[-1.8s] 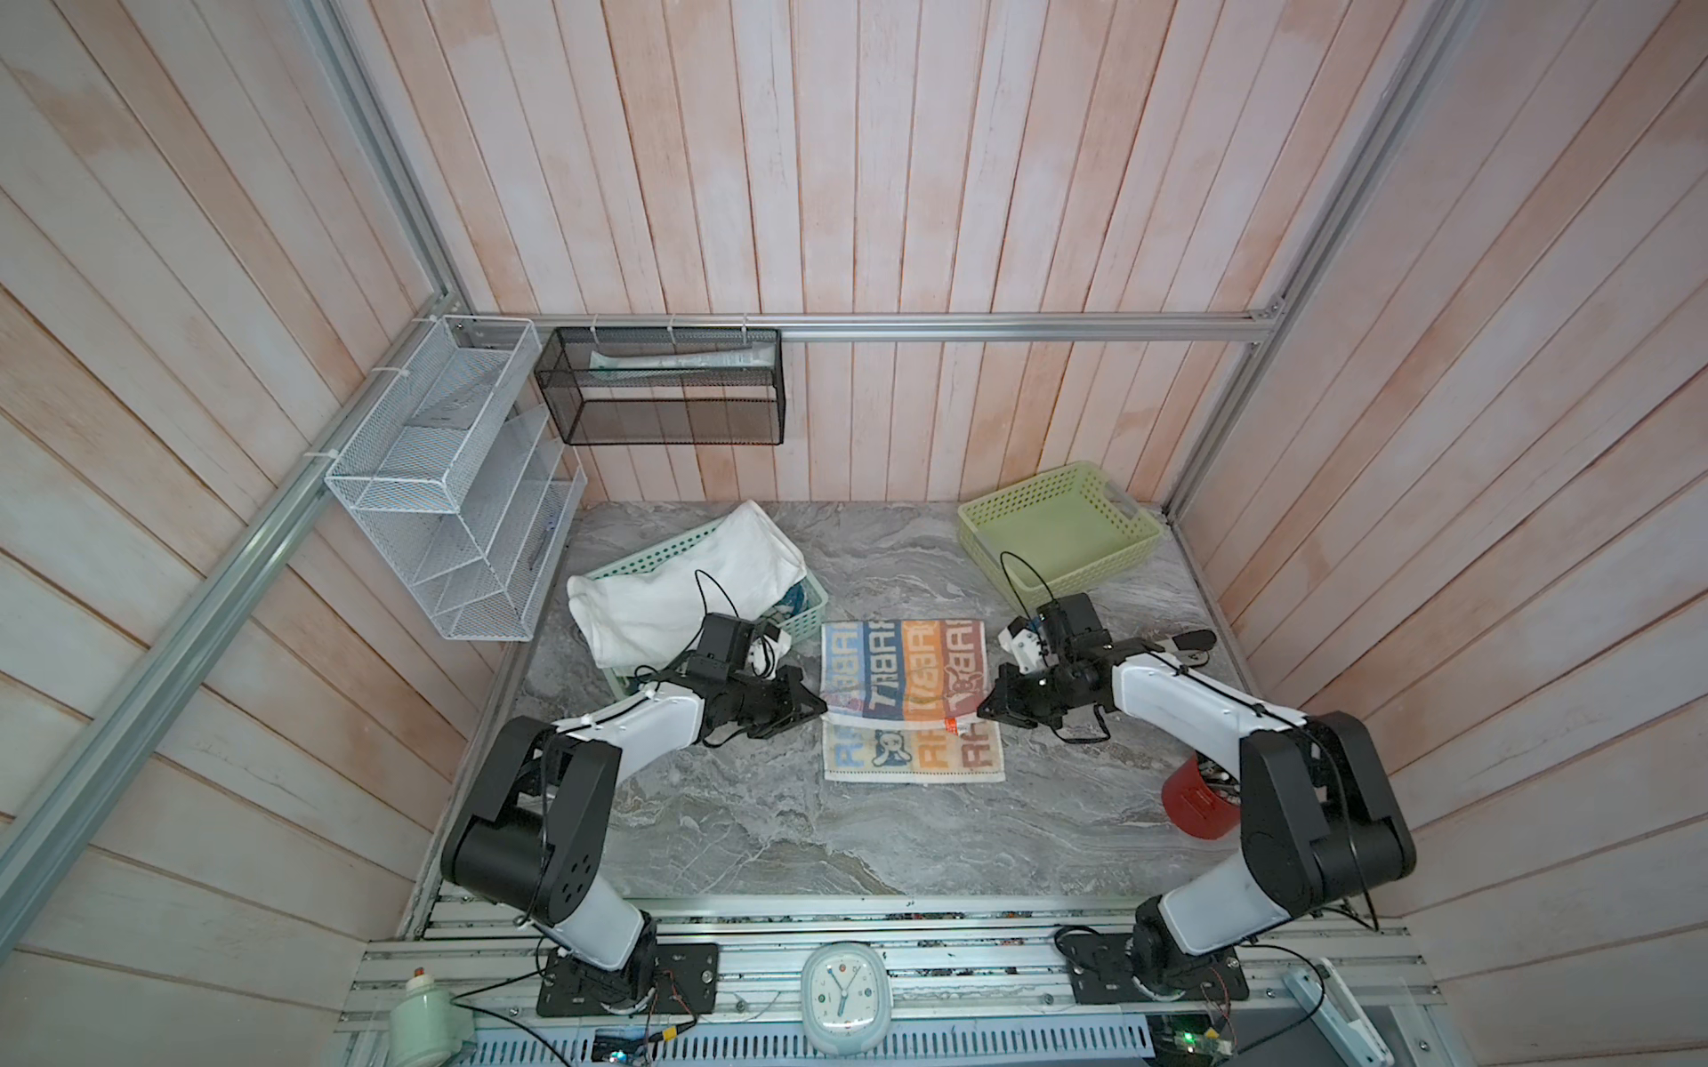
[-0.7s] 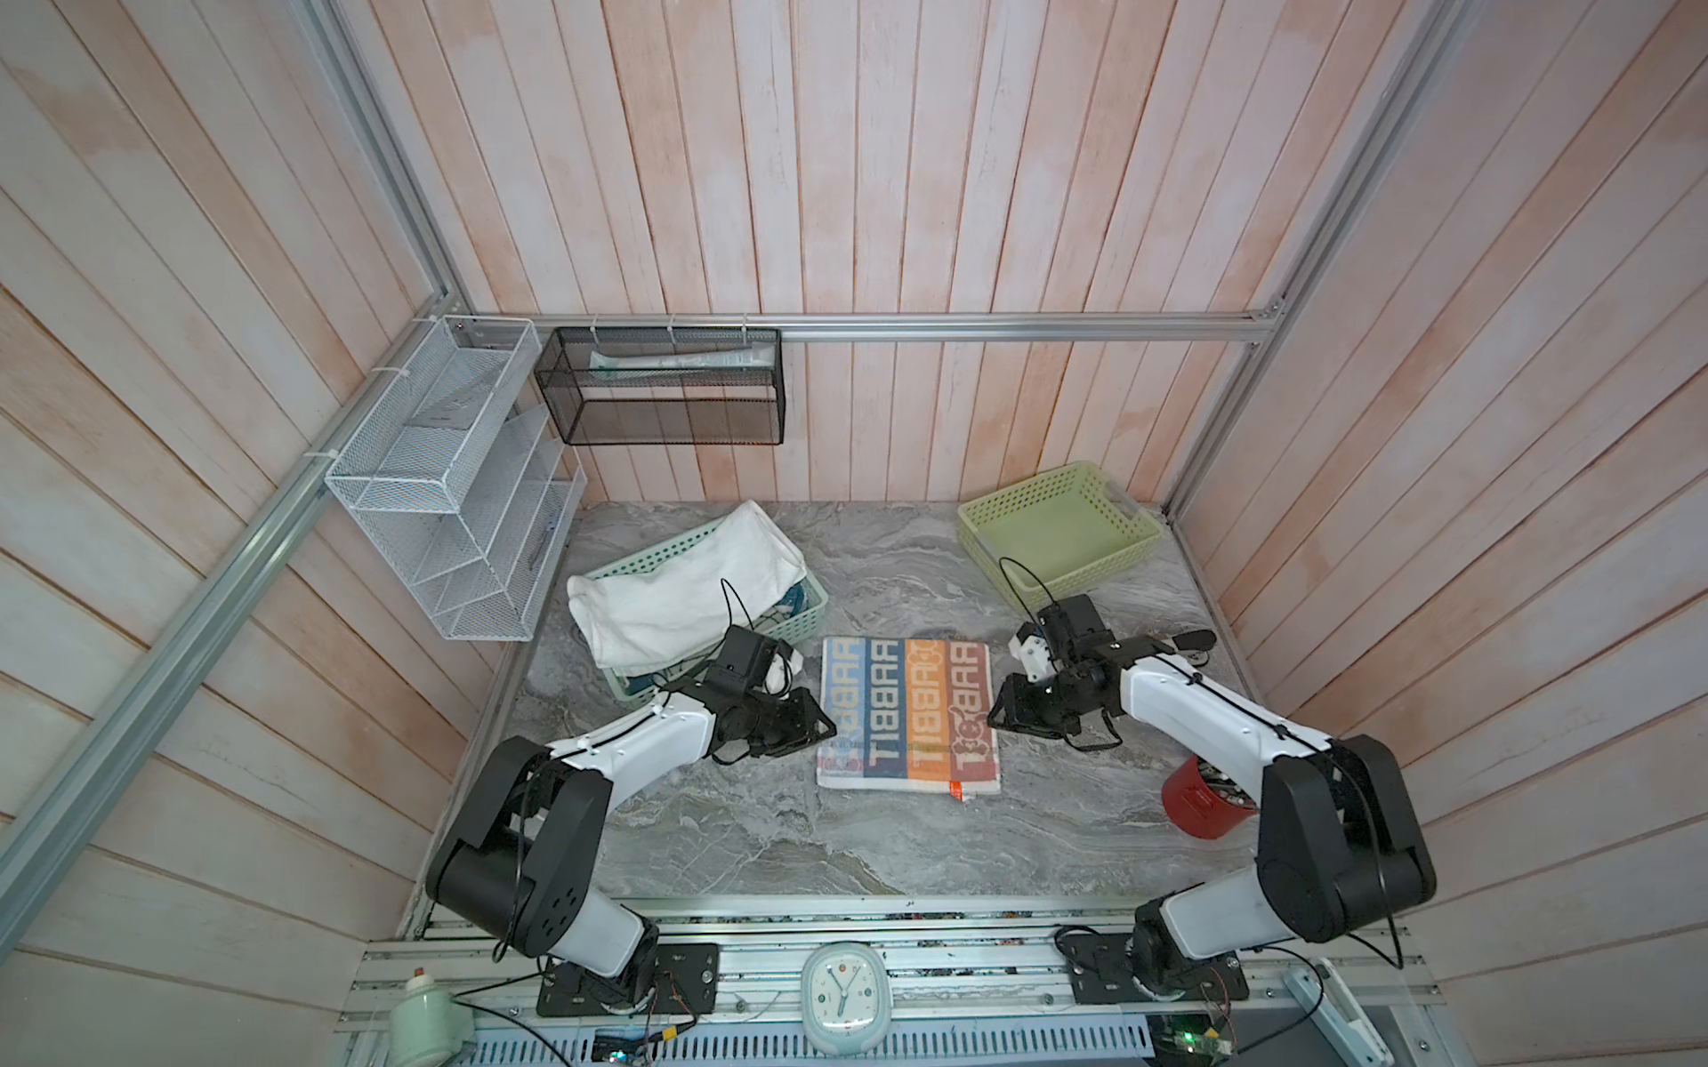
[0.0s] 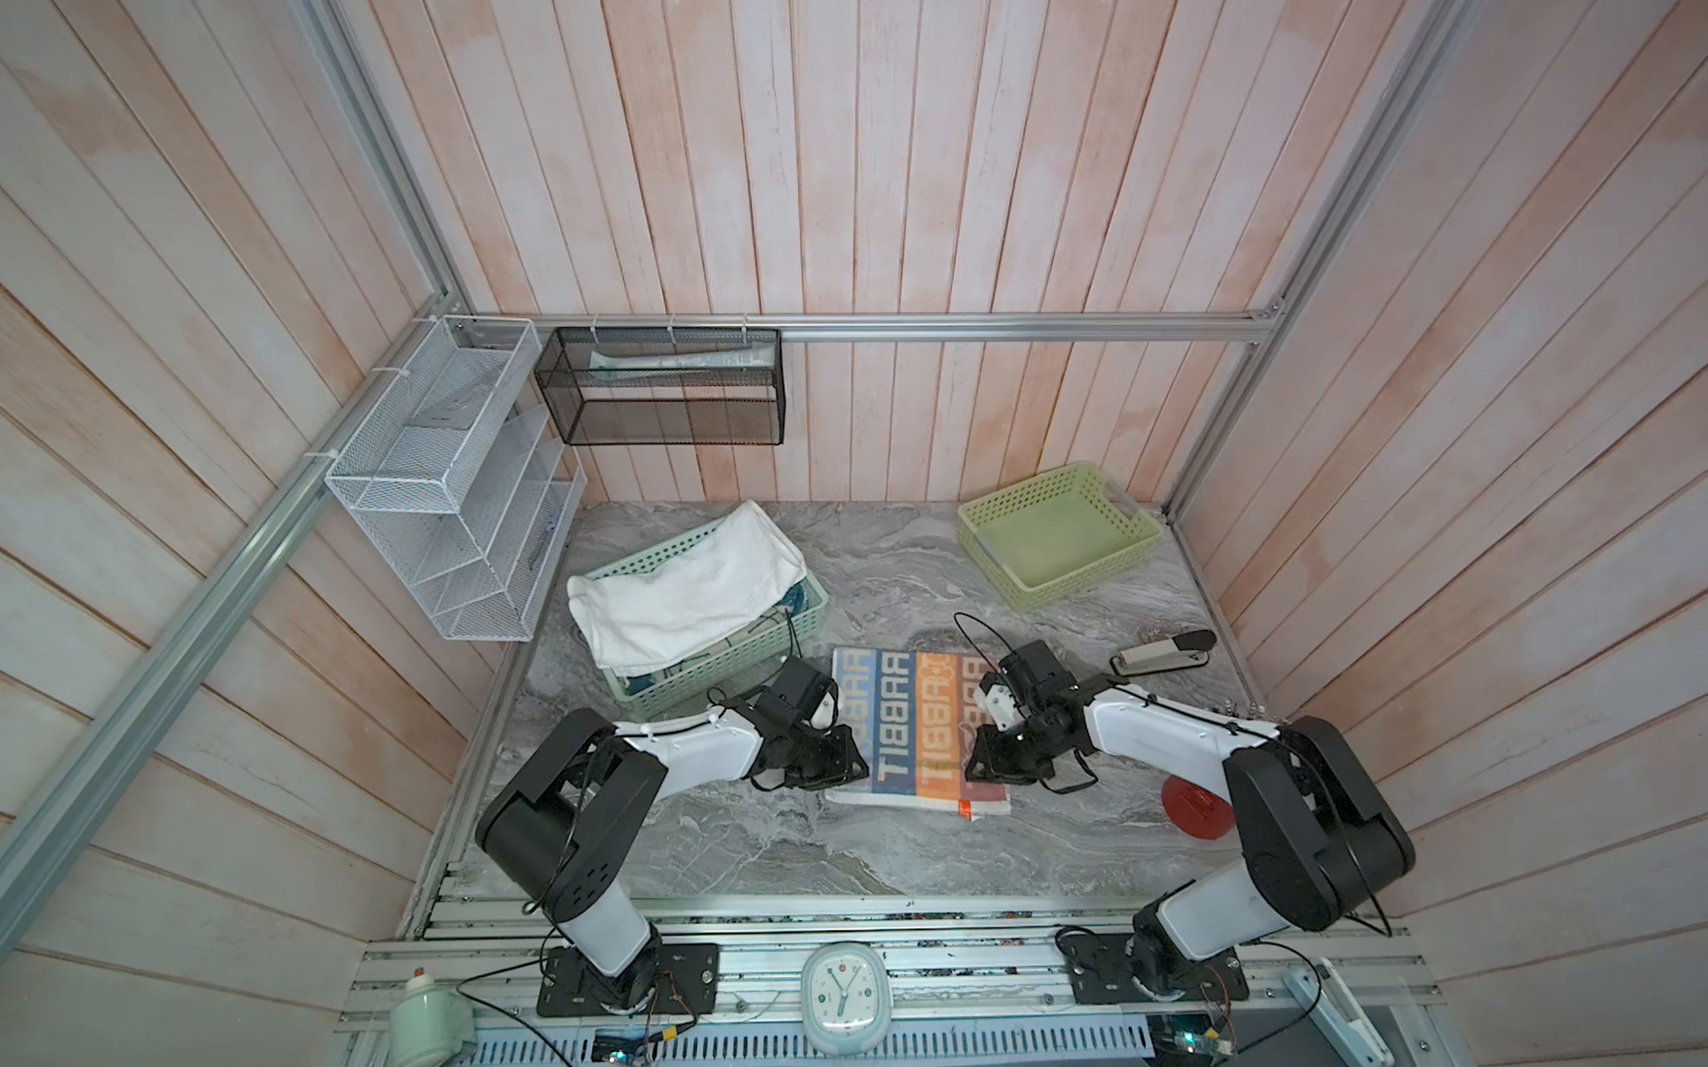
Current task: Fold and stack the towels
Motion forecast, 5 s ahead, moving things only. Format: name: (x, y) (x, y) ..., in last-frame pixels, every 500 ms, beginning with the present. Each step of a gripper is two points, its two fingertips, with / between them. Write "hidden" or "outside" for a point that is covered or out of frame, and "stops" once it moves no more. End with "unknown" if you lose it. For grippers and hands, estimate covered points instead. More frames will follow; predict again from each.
robot's left gripper: (854, 778)/(867, 775) (833, 715)/(855, 709) (824, 671)/(844, 663) (834, 664)/(850, 658) (847, 663)/(849, 662) (832, 674)/(850, 669) (853, 664)/(874, 659) (875, 663)/(875, 663) (874, 650)/(874, 650) (853, 728)/(870, 730) (833, 735)/(855, 735)
robot's right gripper: (969, 777)/(983, 778) (1005, 702)/(1030, 707) (992, 681)/(1013, 686) (986, 674)/(999, 677) (985, 673)/(986, 673) (998, 679)/(998, 679) (1017, 691)/(1017, 691) (1018, 677)/(1018, 677) (1026, 645)/(1026, 645) (1030, 721)/(1049, 723) (1024, 726)/(1049, 733)

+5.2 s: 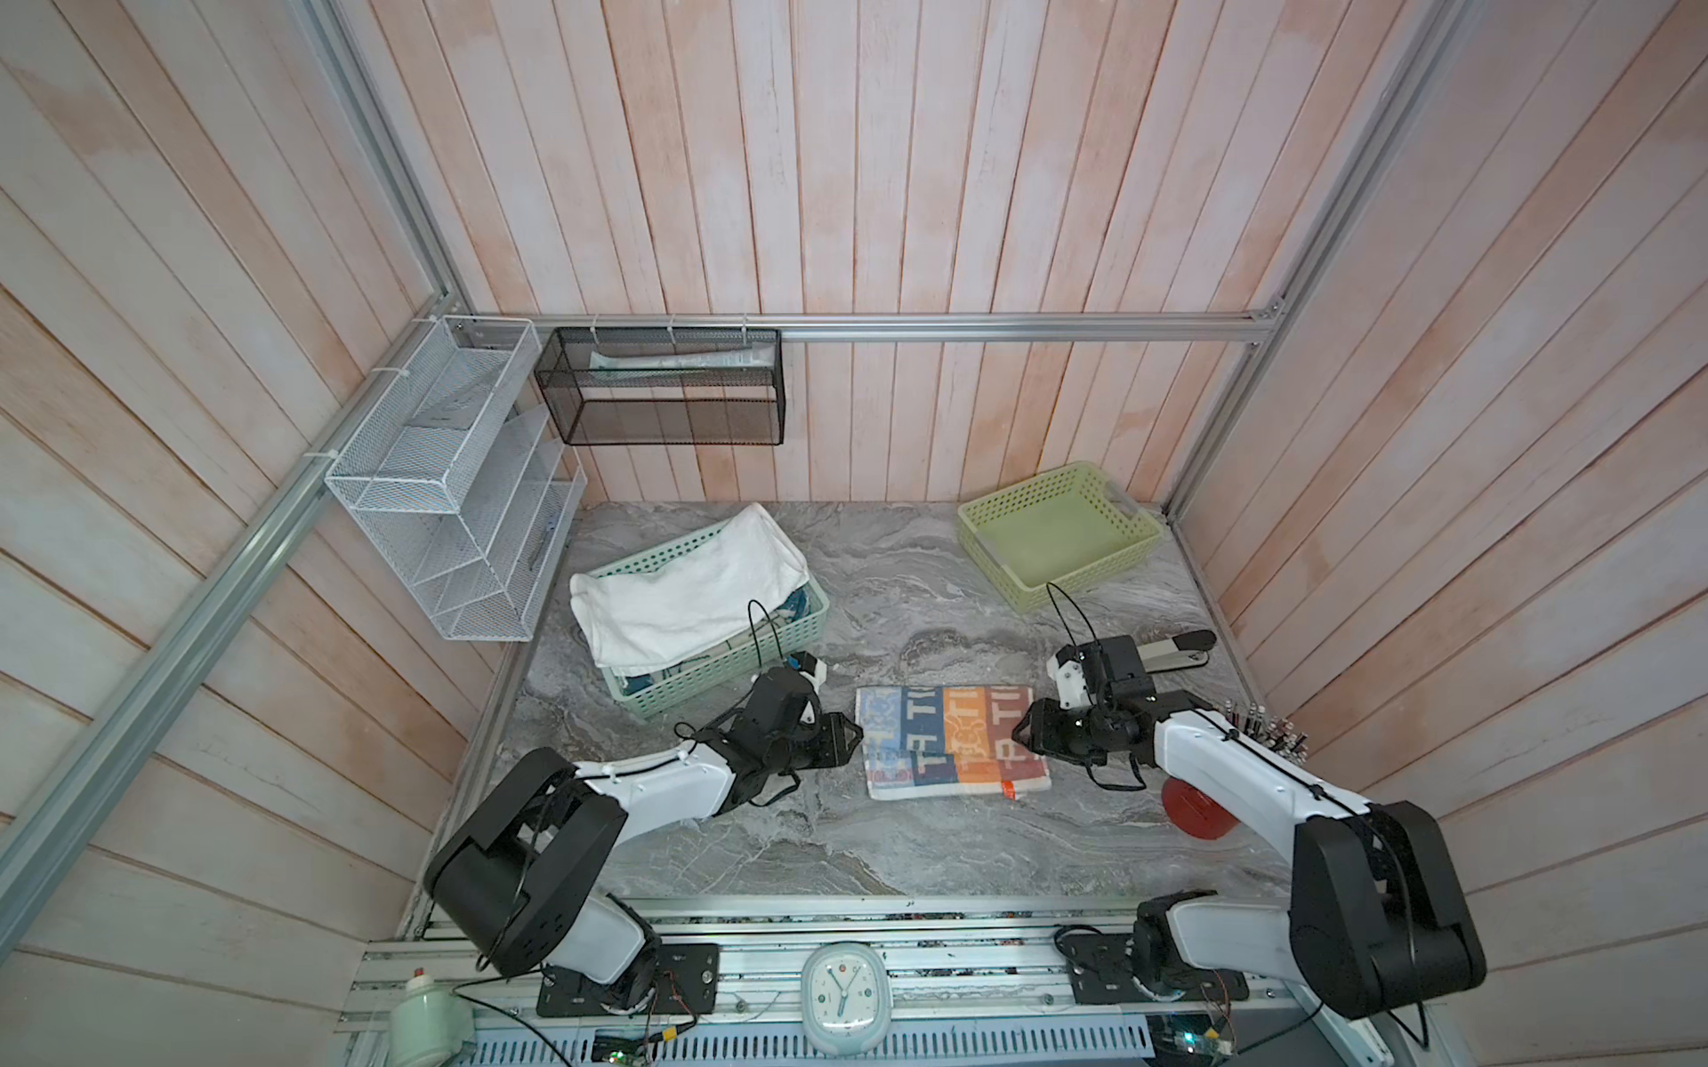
colorful striped lettered towel: (950, 742) (953, 739) (931, 723) (937, 731) (938, 739) (939, 739) (937, 741) (937, 736) (954, 727) (917, 652) (821, 553)
robot's left gripper: (838, 736)/(861, 734) (865, 715)/(865, 715) (847, 651)/(847, 651) (863, 731)/(863, 731) (836, 753)/(857, 748) (845, 752)/(863, 747) (852, 734)/(853, 734) (838, 737)/(864, 727) (882, 717)/(882, 717) (883, 604)/(883, 604) (775, 511)/(775, 511)
robot's right gripper: (1015, 735)/(1039, 742) (1015, 738)/(1016, 738) (1006, 673)/(1007, 673) (1023, 696)/(1023, 697) (1023, 744)/(1047, 751) (1013, 740)/(1025, 744) (1020, 749)/(1031, 753) (1014, 746)/(1037, 751) (1005, 729)/(1028, 733) stops

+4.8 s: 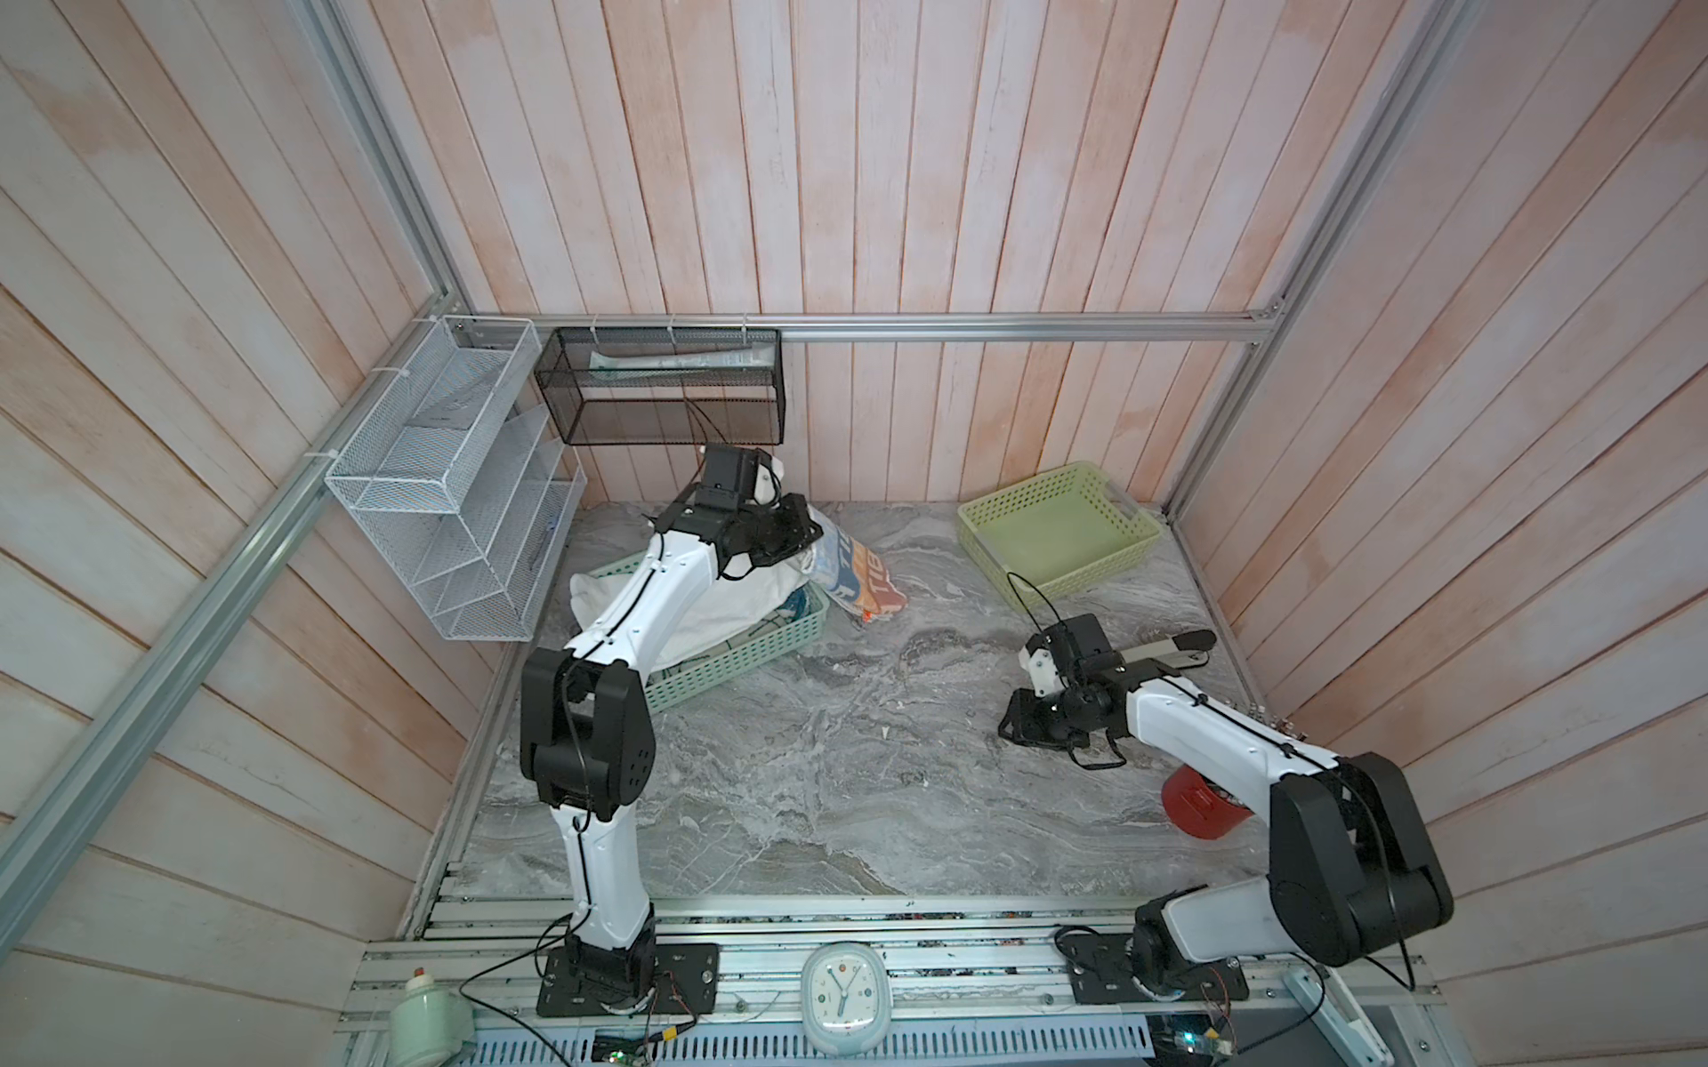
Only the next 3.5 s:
colorful striped lettered towel: (851, 568) (761, 523) (711, 555) (675, 579) stops
robot's left gripper: (819, 531)/(819, 531) (725, 481)/(725, 481) (647, 486)/(647, 486) (605, 555)/(628, 535) (649, 572)/(705, 557) (672, 668)/(731, 660) (639, 665)/(701, 654) (613, 657)/(675, 645)
robot's right gripper: (1001, 731)/(1021, 734) (995, 714)/(1014, 716) (994, 708)/(1013, 711) (994, 688)/(1013, 690) (1012, 611)/(1048, 609) (1075, 629)/(1142, 636) (1105, 657)/(1173, 672) (1106, 649)/(1171, 662)

